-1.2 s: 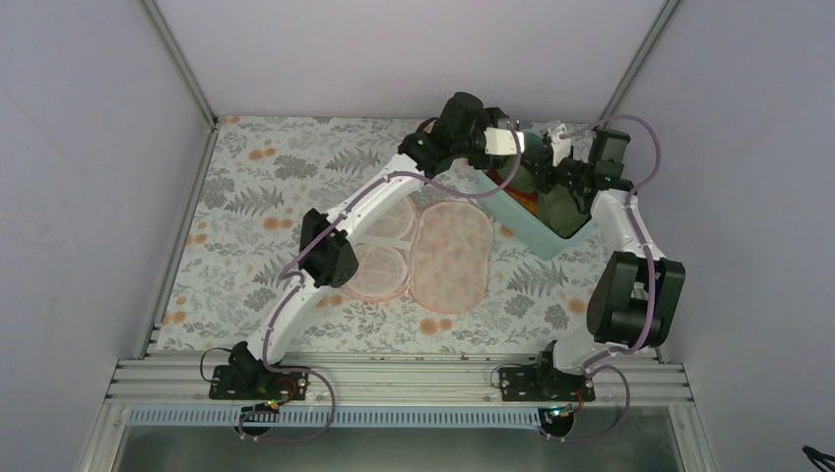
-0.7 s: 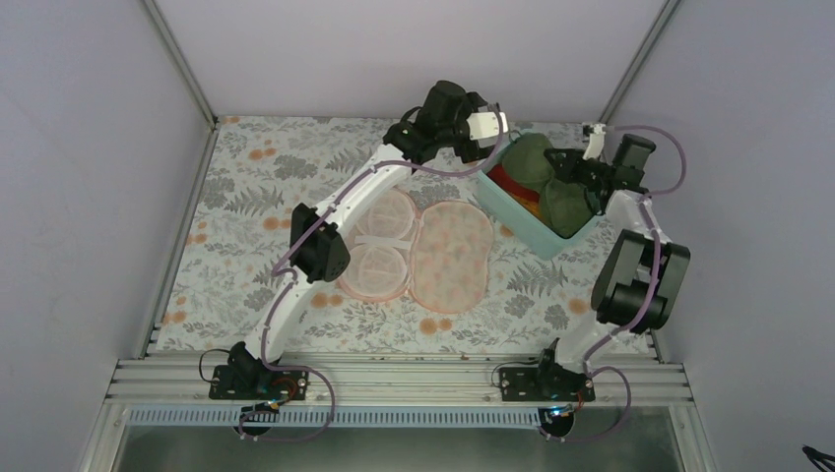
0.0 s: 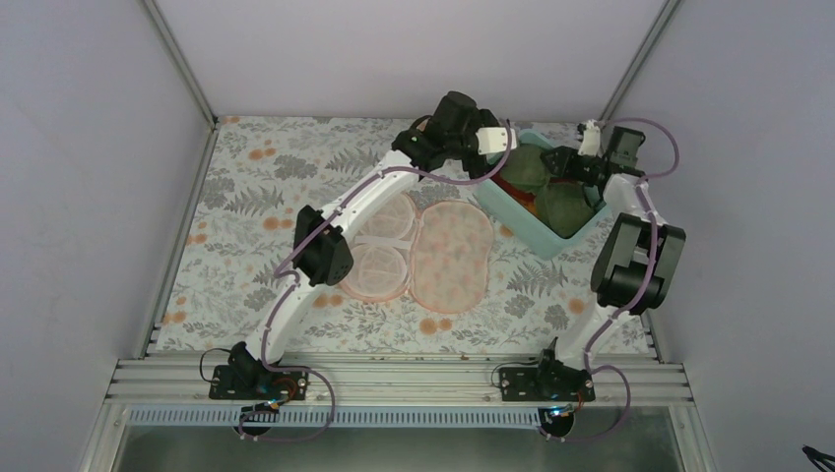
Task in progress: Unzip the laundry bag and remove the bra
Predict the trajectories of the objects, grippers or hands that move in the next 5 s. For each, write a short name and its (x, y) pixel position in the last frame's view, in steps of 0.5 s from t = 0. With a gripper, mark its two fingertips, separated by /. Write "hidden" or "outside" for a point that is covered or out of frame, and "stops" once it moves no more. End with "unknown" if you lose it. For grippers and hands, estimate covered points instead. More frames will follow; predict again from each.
pink mesh laundry bag: (414, 250) (414, 250) (414, 250) (414, 250) (414, 250) (412, 250) (409, 247) (395, 240) (381, 242) stops
robot's left gripper: (499, 126)/(505, 165) (494, 129)/(501, 170) (388, 120)/(411, 152) (326, 198)/(357, 208) (336, 222)/(358, 223) (337, 236)/(357, 234) (347, 239)/(350, 239) (350, 239)/(350, 239) (352, 238)/(352, 238) (347, 238)/(351, 237) (300, 205)/(330, 199)
robot's right gripper: (542, 155)/(554, 158) (553, 126)/(587, 129) (555, 186)/(572, 192) (547, 156)/(589, 166) (461, 243)/(486, 242) (469, 264)/(497, 267) (478, 261)/(479, 261) (419, 212)/(420, 212) (358, 235)/(359, 235) (342, 224)/(362, 220) (422, 163)/(457, 160)

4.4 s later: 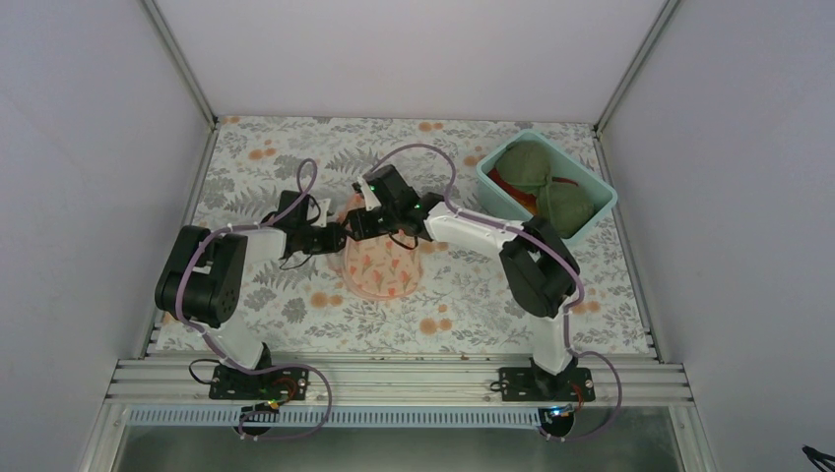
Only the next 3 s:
robot's left gripper: (350, 239)/(351, 239) (309, 217)/(337, 212) (226, 174)/(262, 167) (237, 196)/(277, 197) (250, 199)/(291, 206) (262, 198)/(301, 207) (261, 198)/(301, 206)
robot's right gripper: (342, 229)/(358, 225) (406, 163)/(440, 159) (493, 166)/(531, 166) (524, 188)/(567, 184) (517, 209)/(558, 205) (513, 200)/(553, 193) (509, 195)/(549, 186)

